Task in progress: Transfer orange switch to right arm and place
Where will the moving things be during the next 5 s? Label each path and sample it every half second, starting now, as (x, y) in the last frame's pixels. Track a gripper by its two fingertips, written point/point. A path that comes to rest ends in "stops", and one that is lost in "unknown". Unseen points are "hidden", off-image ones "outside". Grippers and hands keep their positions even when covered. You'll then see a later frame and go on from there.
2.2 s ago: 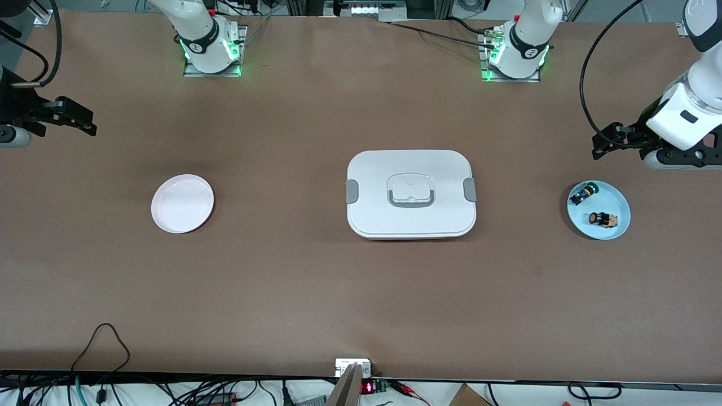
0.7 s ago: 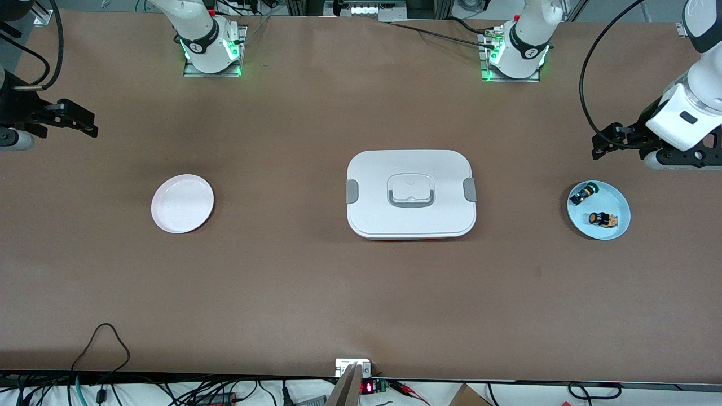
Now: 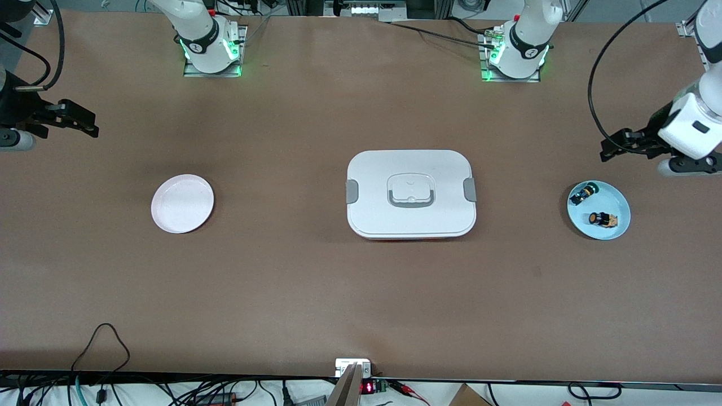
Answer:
orange and black switch: (604, 220) (604, 220) (604, 220) (604, 220) (604, 220) (604, 220) (604, 220) (604, 220) (604, 218) (607, 212) (575, 206)
robot's left gripper: (602, 158)/(644, 156) (622, 175)/(658, 168) (621, 203)/(654, 197) (611, 213)/(642, 209) (598, 216)/(629, 217) (593, 218)/(623, 220) (588, 220)/(618, 223) (590, 222)/(615, 223) (591, 221)/(613, 221) (597, 214)/(619, 215) (582, 210)/(607, 216)
robot's right gripper: (47, 132)/(93, 132) (50, 134)/(96, 133) (52, 135)/(98, 135) (57, 137)/(103, 136) (59, 137)/(105, 136) (59, 137)/(105, 136) (60, 137)/(105, 136) (60, 138)/(106, 137) (64, 139)/(109, 138) (66, 140)/(111, 138) (81, 141)/(123, 137)

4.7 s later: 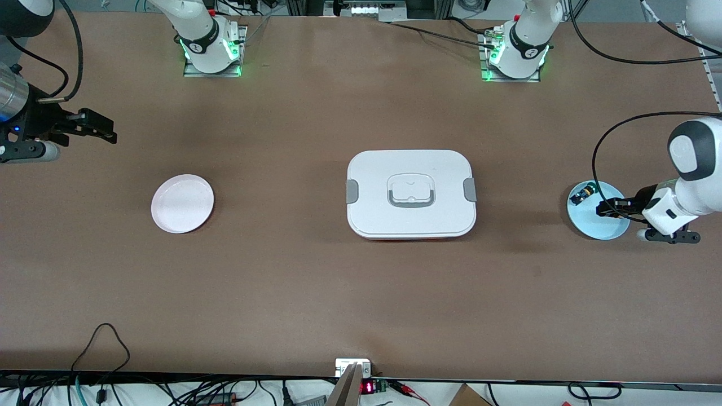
orange and black switch: (609, 210) (555, 204) (501, 199) (447, 193) (416, 199) (394, 203) (394, 203) (392, 201) (386, 197) (386, 197) (381, 194)
robot's left gripper: (598, 211)/(621, 213) (567, 208)/(592, 218) (514, 187)/(528, 209) (441, 178)/(442, 209) (385, 186)/(388, 217) (389, 188)/(392, 221) (388, 187)/(391, 220) (387, 187)/(390, 219) (381, 182)/(384, 215) (381, 182)/(384, 215) (373, 178)/(375, 210)
robot's right gripper: (68, 140)/(112, 138) (96, 144)/(135, 139) (133, 153)/(164, 144) (190, 151)/(205, 142) (230, 151)/(225, 150) (254, 161)/(244, 166) (300, 161)/(292, 168) (336, 164)/(331, 172) (366, 177)/(364, 186) (374, 188)/(373, 196) (377, 194)/(373, 204)

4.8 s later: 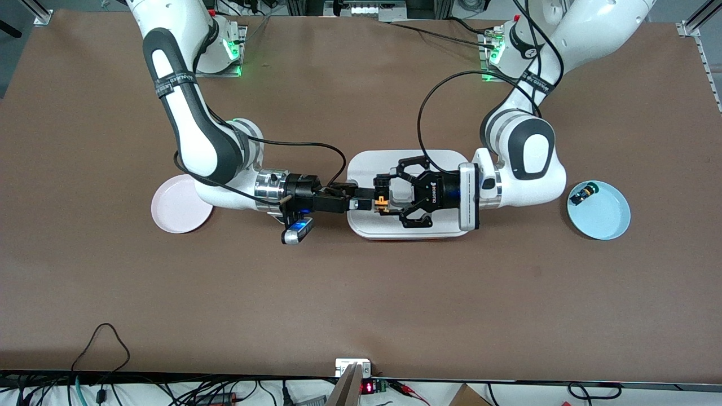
orange and black switch: (381, 194) (379, 193) (378, 193) (380, 194) (377, 193) (369, 195) (332, 196) (296, 186) (255, 169) (211, 160) (175, 176)
robot's left gripper: (377, 180)/(379, 212) (373, 178)/(375, 210) (373, 178)/(375, 210) (375, 180)/(377, 212) (378, 175)/(381, 218) (380, 176)/(385, 219) (408, 176)/(411, 220) (422, 166)/(426, 208) (439, 166)/(449, 204) (466, 149)/(488, 182) (555, 143)/(595, 161)
robot's right gripper: (377, 194)/(373, 203) (380, 194)/(377, 204) (386, 195)/(384, 202) (390, 197)/(388, 202) (392, 196)/(390, 201) (380, 197)/(378, 201) (342, 200)/(340, 203) (304, 190)/(305, 189) (256, 171)/(262, 166) (211, 168)/(220, 158) (171, 193)/(178, 179)

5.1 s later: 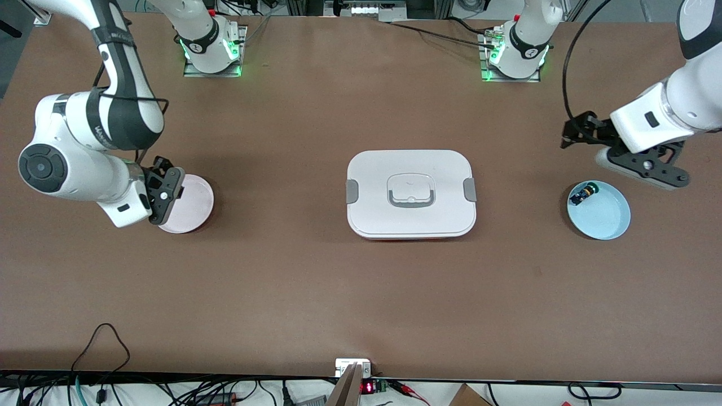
orange and black switch: (171, 179) (165, 185) (171, 189) (177, 193) (183, 196) stops
robot's left gripper: (564, 145)/(606, 161) (599, 152)/(647, 158) (596, 146)/(640, 151) stops
robot's right gripper: (167, 197)/(173, 183) (162, 204)/(163, 190) (175, 200)/(176, 188) (181, 201)/(183, 189) (174, 211)/(183, 187) (152, 215)/(168, 184) (147, 197)/(176, 175) (143, 172)/(180, 164) (79, 170)/(123, 170) (59, 149)/(104, 148) (59, 132)/(104, 133)

